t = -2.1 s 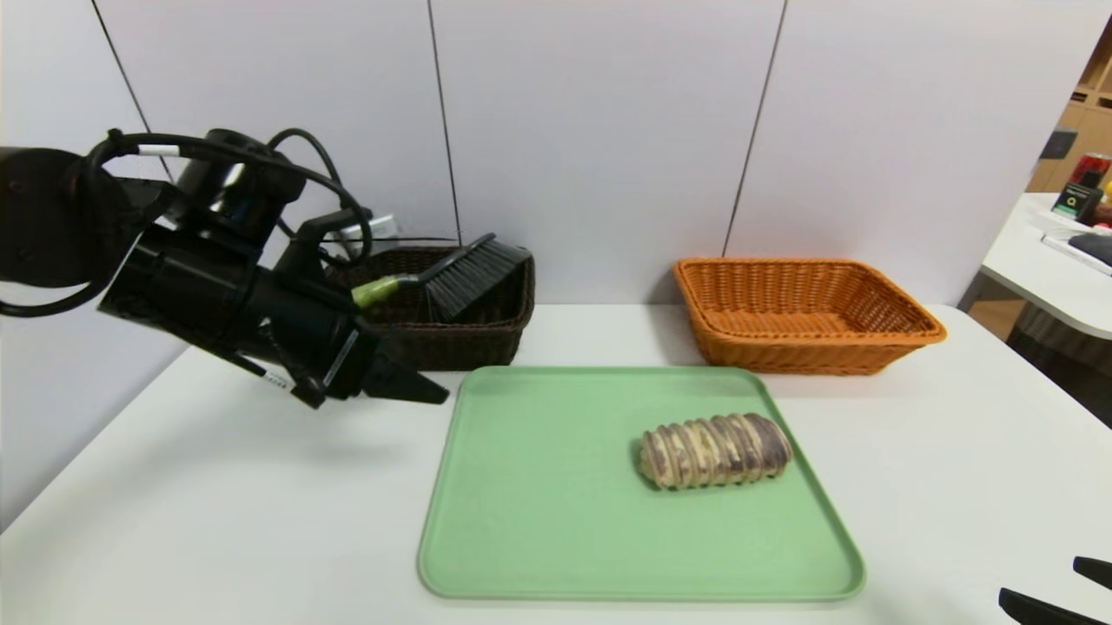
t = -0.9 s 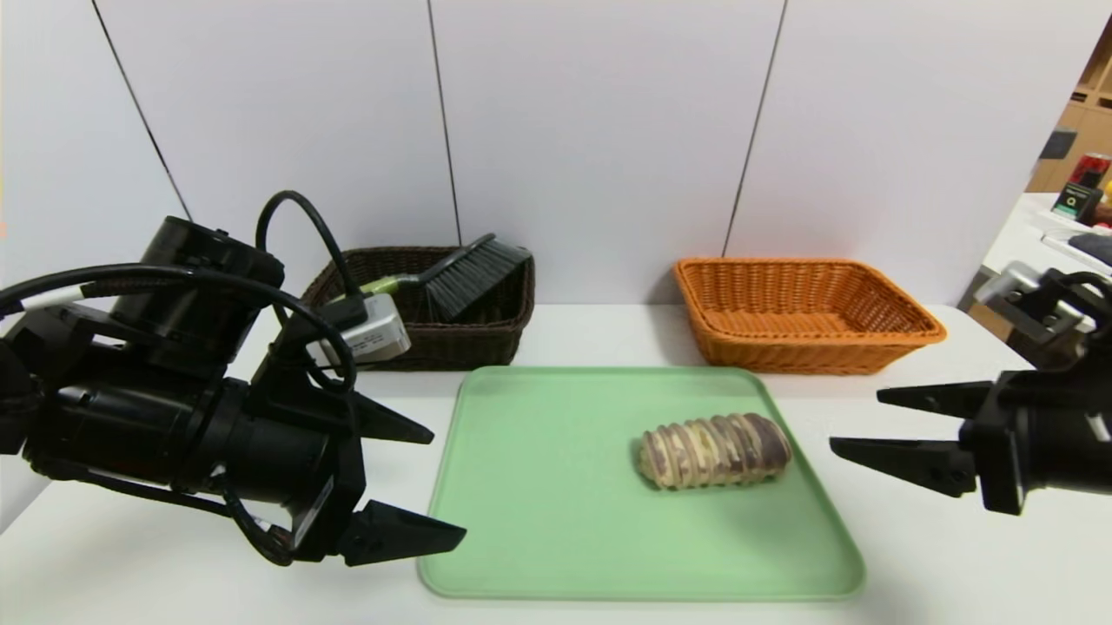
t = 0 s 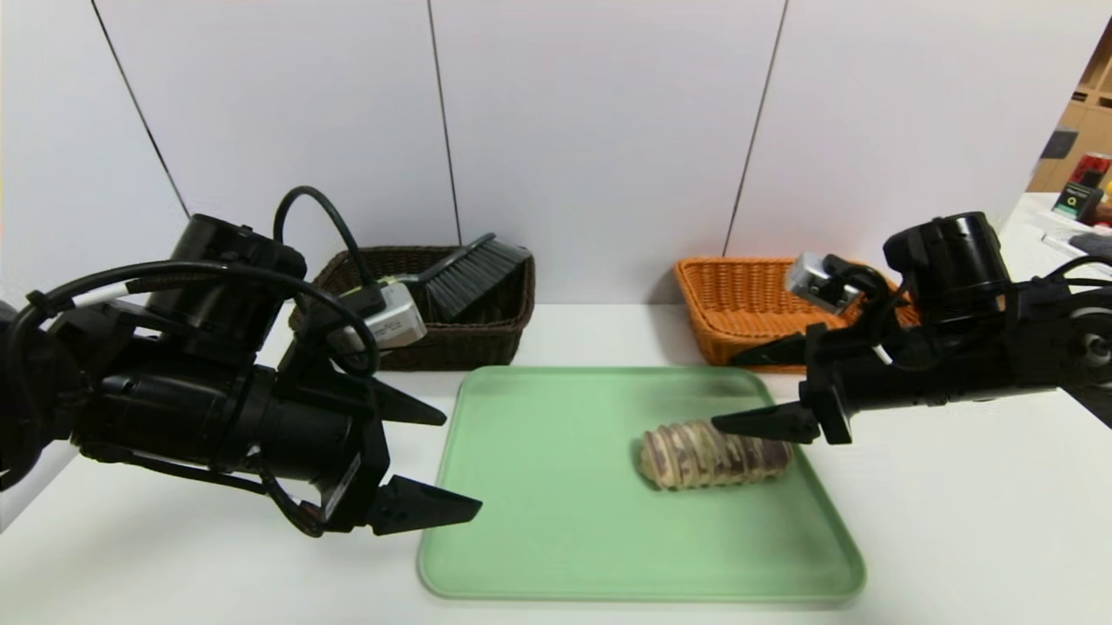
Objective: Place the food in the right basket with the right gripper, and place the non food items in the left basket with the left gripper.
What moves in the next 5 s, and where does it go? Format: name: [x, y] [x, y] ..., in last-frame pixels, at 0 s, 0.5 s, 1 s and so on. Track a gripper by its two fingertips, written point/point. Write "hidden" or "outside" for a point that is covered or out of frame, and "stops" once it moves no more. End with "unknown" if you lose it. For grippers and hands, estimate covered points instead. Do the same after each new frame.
striped bread roll: [714, 451] [714, 451] [714, 451] [714, 451] [714, 452] [713, 453] [716, 451] [760, 392] [804, 333] [807, 312] [804, 298]
right gripper: [711, 420]/[728, 361] [718, 462]/[715, 388] [712, 473]/[703, 397] [706, 491]/[696, 412] [707, 494]/[699, 416] [706, 481]/[705, 420] [707, 457]/[719, 425] [753, 396]/[767, 368] [798, 336]/[814, 310] [801, 316]/[817, 292] [798, 303]/[813, 281]

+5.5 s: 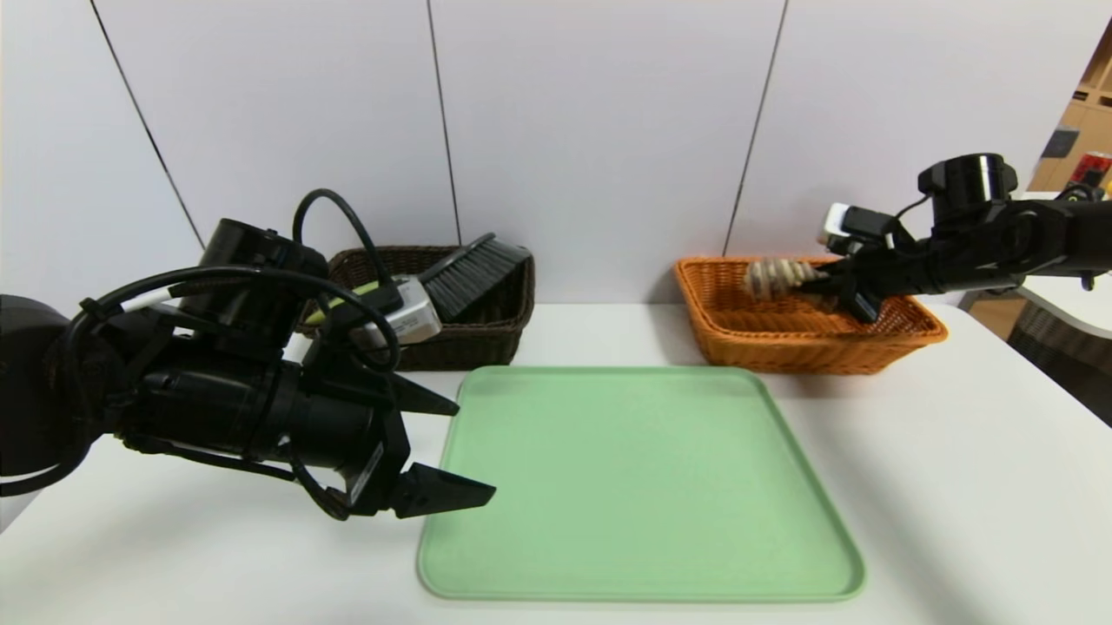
striped bread roll: [801, 283] [788, 303] [775, 323] stops
left gripper: [497, 488]/[460, 408] [497, 486]/[460, 407] [497, 484]/[460, 406] [438, 453]/[379, 388] [378, 422]/[297, 370] [313, 397]/[209, 358] [169, 468]/[37, 436] [73, 569]/[1, 540] outside outside outside
right gripper: [794, 288]/[810, 269] [789, 294]/[804, 260] [784, 300]/[799, 252] [846, 316]/[883, 270] [909, 331]/[968, 287] [968, 345]/[1046, 304] outside outside outside outside outside

